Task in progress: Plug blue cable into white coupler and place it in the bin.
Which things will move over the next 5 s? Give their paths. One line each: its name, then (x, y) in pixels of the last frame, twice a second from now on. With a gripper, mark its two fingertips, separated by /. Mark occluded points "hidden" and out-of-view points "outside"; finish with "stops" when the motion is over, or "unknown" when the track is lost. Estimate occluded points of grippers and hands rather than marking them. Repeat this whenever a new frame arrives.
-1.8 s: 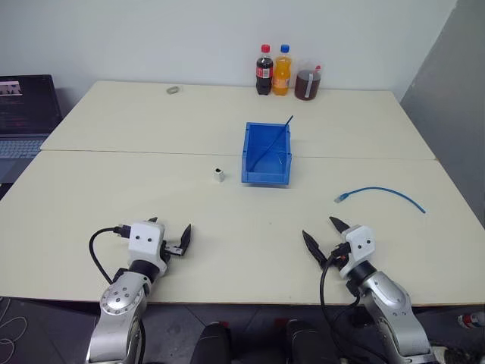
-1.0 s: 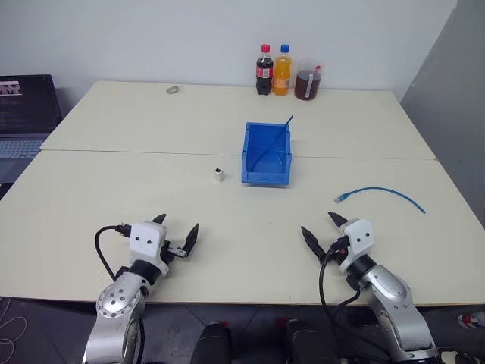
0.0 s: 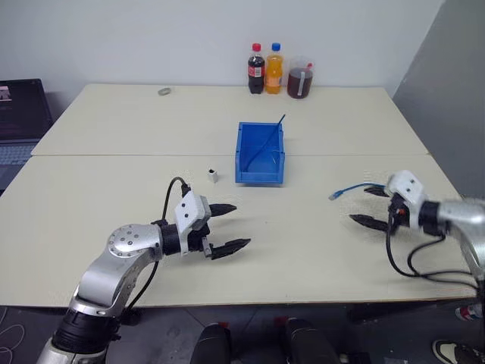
blue network cable: (375, 188) (382, 192) (380, 193) (319, 217) (285, 229) (282, 231) (281, 230) (282, 230) (283, 231) (306, 182) (316, 169)
left gripper: (237, 208)/(251, 240) (247, 205)/(262, 237) (240, 215)/(253, 247) (201, 227)/(215, 256) (183, 236)/(199, 264) (192, 228)/(208, 254) (219, 228)/(234, 255) (229, 231)/(238, 248) (233, 237)/(237, 244) (248, 209)/(252, 213) (253, 201)/(256, 205)
right gripper: (363, 190)/(349, 216) (344, 182)/(340, 208) (339, 196)/(336, 205) (274, 219)/(272, 225) (237, 229)/(235, 235) (242, 227)/(249, 256) (273, 231)/(270, 266) (286, 225)/(278, 260) (286, 227)/(277, 261) (279, 214)/(264, 234) (266, 197)/(253, 207)

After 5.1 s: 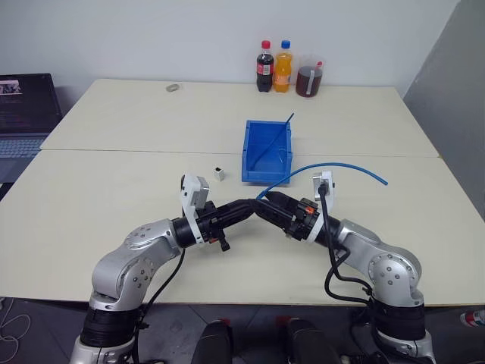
blue network cable: (317, 169) (315, 171) (315, 171) (315, 171) (315, 171) (315, 171) (315, 171) (316, 171) (319, 189) (297, 213) (272, 217)
white coupler: (218, 174) (218, 174) (218, 174) (218, 174) (218, 174) (219, 173) (218, 173) (216, 174) (213, 215) (227, 237) (227, 237)
left gripper: (253, 200)/(256, 205) (252, 203)/(256, 209) (248, 208)/(256, 216) (214, 225)/(229, 246) (195, 193)/(216, 209) (206, 173)/(227, 188) (216, 168)/(233, 180) (218, 171)/(228, 179) (221, 213)/(225, 222) (236, 237)/(238, 247) (236, 237)/(239, 247)
right gripper: (263, 193)/(251, 202) (254, 194)/(247, 198) (250, 198)/(246, 201) (249, 200)/(247, 203) (250, 200)/(247, 203) (250, 198)/(247, 201) (250, 198)/(247, 201) (251, 198)/(248, 202) (253, 212)/(250, 216) (240, 219)/(238, 226) (226, 220)/(224, 228)

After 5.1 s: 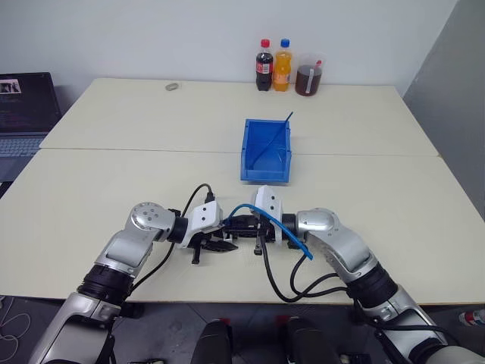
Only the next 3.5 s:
blue network cable: (267, 218) (267, 227) (264, 234) (279, 215) (294, 196) (308, 143) (278, 134) (254, 127)
white coupler: (227, 237) (227, 238) (226, 239) (236, 223) (246, 207) (260, 168) (268, 163) (275, 158)
left gripper: (236, 237)/(239, 247) (236, 237)/(238, 247) (234, 237)/(236, 248) (220, 220)/(227, 237) (205, 203)/(217, 226) (193, 178)/(211, 204) (184, 166)/(206, 189) (177, 155)/(202, 177)
right gripper: (223, 221)/(221, 228) (222, 224)/(221, 231) (218, 229)/(217, 235) (232, 212)/(230, 217) (245, 195)/(243, 200) (273, 151)/(269, 160) (299, 149)/(290, 167) (320, 147)/(308, 172)

